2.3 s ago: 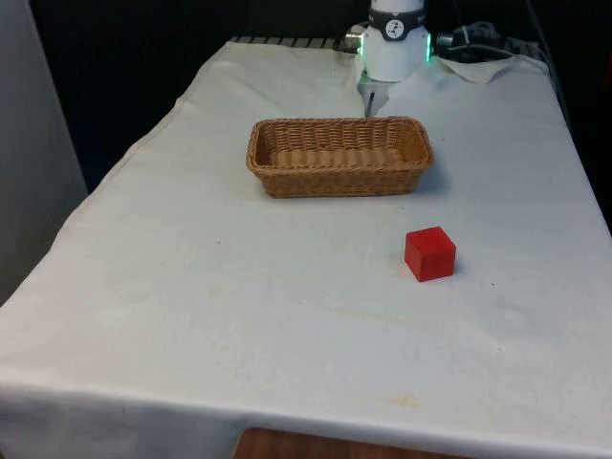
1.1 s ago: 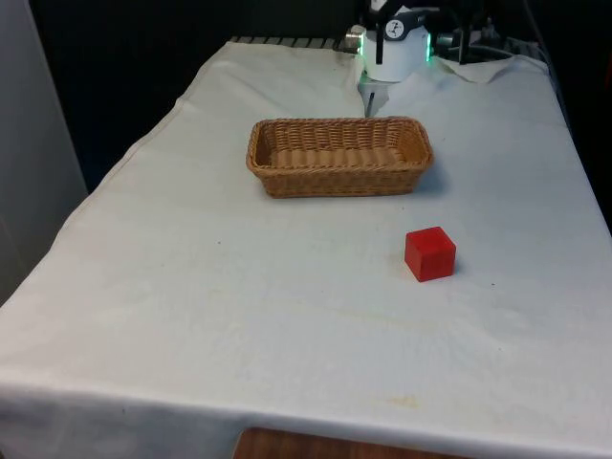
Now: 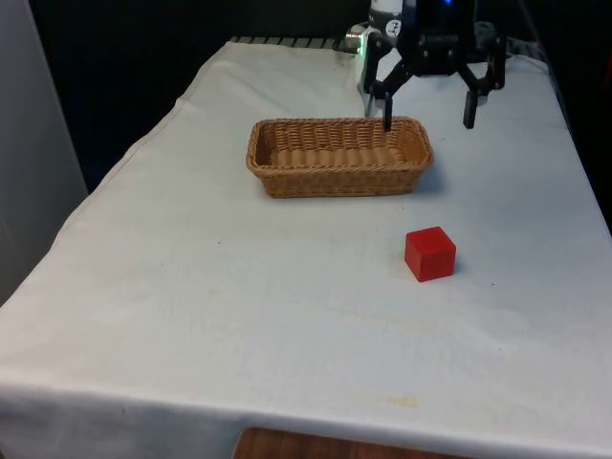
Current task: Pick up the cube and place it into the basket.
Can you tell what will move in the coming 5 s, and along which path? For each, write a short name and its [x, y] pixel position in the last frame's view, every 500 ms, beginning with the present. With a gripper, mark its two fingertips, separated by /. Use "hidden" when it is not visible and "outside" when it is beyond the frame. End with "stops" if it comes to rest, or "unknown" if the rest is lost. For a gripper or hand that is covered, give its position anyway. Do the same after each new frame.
red cube: [430, 253] [430, 253] [430, 253] [430, 253] [430, 253] [430, 253] [433, 253] [437, 244] [436, 219] [433, 188] [421, 152]
black two-finger gripper: [387, 130]/[469, 127] [392, 161]/[471, 155] [397, 192]/[473, 183] [401, 221]/[474, 210] [401, 243]/[470, 230] [402, 258]/[468, 244] [408, 261]/[462, 250] [415, 254]/[455, 245] [414, 230]/[456, 221] [410, 200]/[453, 190] [398, 163]/[441, 154]

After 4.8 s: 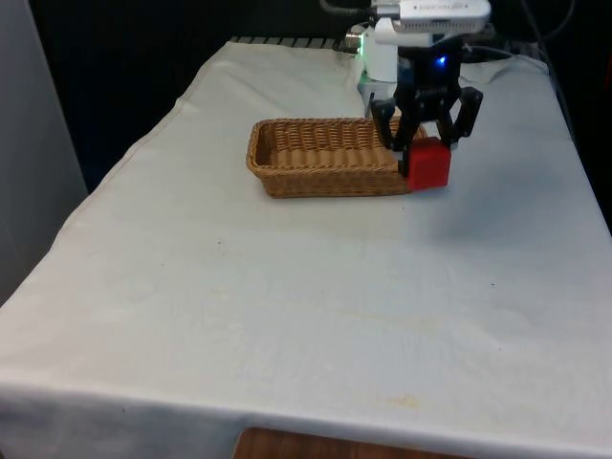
red cube: [427, 164] [411, 134] [390, 119] [369, 103] [353, 95] [339, 105] [331, 121] [330, 136] [328, 147] stops
black two-finger gripper: [404, 175]/[447, 165] [388, 144]/[430, 136] [368, 128]/[409, 121] [347, 112]/[389, 106] [333, 104]/[373, 99] [320, 113]/[359, 108] [312, 130]/[350, 125] [310, 143]/[348, 138] [308, 152]/[347, 148] [305, 144]/[350, 140] [301, 135]/[352, 132]

